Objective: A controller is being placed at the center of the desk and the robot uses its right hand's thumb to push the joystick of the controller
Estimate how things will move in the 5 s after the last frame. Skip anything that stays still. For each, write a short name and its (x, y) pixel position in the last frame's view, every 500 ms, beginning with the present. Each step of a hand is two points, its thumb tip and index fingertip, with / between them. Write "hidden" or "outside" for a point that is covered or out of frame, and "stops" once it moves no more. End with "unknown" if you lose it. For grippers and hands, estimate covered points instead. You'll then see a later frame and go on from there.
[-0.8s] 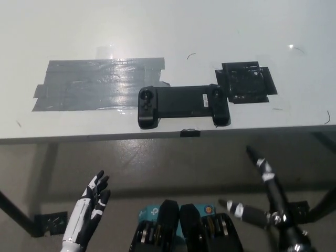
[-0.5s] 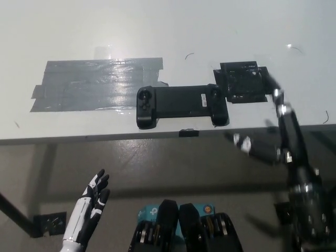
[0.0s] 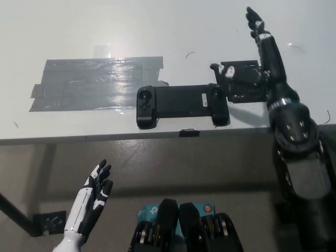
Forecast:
left robot hand: (110, 182)/(104, 160) (109, 179)/(104, 157) (109, 176)/(104, 155) (109, 175)/(104, 154) (108, 174)/(104, 153) (108, 173)/(104, 152) (107, 171)/(104, 151) (107, 168)/(105, 148) (107, 168)/(105, 148) (108, 179)/(106, 158) (112, 185)/(109, 165)
right robot hand: (211, 66)/(248, 8) (196, 84)/(227, 41) (195, 91)/(223, 55) (203, 91)/(230, 55) (208, 89)/(235, 55) (211, 86)/(238, 55) (220, 80)/(241, 54) (217, 55)/(256, 11) (226, 84)/(271, 23) (231, 186)/(265, 127) (227, 207)/(256, 156)

